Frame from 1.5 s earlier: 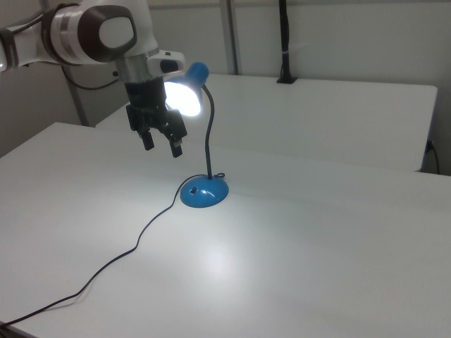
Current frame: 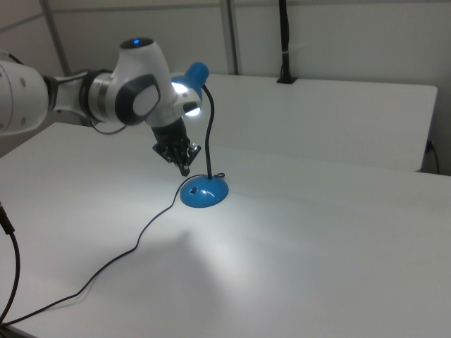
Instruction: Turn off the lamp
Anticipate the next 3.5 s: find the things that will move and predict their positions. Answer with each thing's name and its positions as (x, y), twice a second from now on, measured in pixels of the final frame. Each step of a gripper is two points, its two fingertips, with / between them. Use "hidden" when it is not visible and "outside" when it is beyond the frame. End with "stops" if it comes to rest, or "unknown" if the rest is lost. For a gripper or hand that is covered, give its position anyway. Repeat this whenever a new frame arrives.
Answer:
black robot gripper: (183, 174)/(187, 175) (187, 182)/(190, 183) (190, 190)/(194, 191) (191, 192)/(195, 192) (191, 192)/(195, 192) (192, 193)/(195, 192) (181, 200)/(184, 200) (154, 175)/(167, 180)

